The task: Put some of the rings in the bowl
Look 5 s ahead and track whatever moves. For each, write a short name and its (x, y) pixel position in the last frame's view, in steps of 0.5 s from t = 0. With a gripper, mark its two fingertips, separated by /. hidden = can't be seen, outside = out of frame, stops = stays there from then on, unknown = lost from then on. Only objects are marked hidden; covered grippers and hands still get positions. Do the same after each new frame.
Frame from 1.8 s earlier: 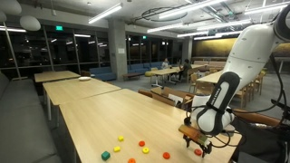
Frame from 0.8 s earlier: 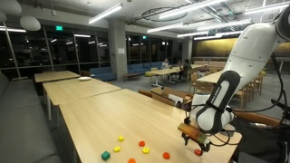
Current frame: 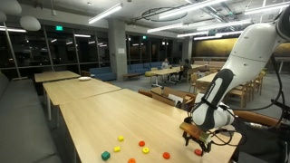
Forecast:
red ring: (198, 152) (198, 152) (198, 152) (197, 151) (197, 149) (195, 141) (198, 131) (202, 122) (201, 121) (198, 124) (195, 127)
gripper: (202, 155)/(187, 146) (203, 155)/(188, 146) (205, 156)/(190, 147) (201, 154)/(193, 149) (201, 152)/(194, 149) (198, 143)/(191, 140) (202, 132)/(196, 129) (207, 122)/(200, 120) (203, 120)/(197, 119) (195, 125)/(185, 122) (190, 124)/(177, 122)

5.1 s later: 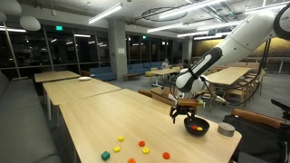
gripper: (188, 124)/(175, 124) (177, 130)/(164, 133) (170, 140)/(157, 143) (170, 146)/(156, 150) (171, 149)/(157, 151) (172, 152)/(158, 153) (174, 153)/(159, 154) (174, 154)/(159, 155) (176, 157)/(160, 158) (175, 155)/(160, 155) (176, 154)/(160, 155)

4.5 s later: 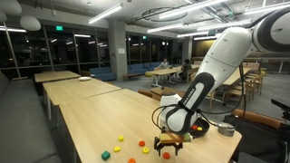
red ring: (166, 155) (166, 155) (166, 155) (166, 155) (166, 155) (170, 146) (179, 131) (191, 123) (198, 125) (193, 126) hidden
gripper: (175, 154)/(160, 155) (176, 154)/(160, 155) (175, 154)/(160, 155) (174, 155)/(161, 155) (169, 154)/(163, 155) (171, 149)/(164, 149) (182, 132)/(176, 131) (195, 123)/(189, 122) (203, 124)/(195, 123) (202, 125)/(188, 123) (190, 137)/(175, 136)

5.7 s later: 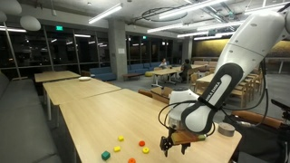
gripper: (182, 153)/(166, 156) outside outside outside outside outside outside outside outside outside outside

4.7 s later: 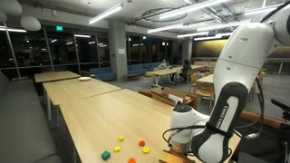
orange ring: hidden hidden hidden (180, 152) (185, 139) (190, 126) (194, 121) (195, 125) stops
gripper: outside outside outside (185, 149)/(178, 146) (194, 128)/(188, 126) (198, 120)/(192, 118) (196, 121)/(189, 119) (195, 121)/(182, 118) (183, 131)/(169, 130) (175, 145)/(160, 148) (170, 160)/outside

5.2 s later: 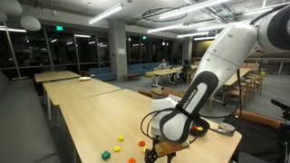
gripper: outside outside outside outside outside outside outside outside outside outside (177, 155)/(169, 154)

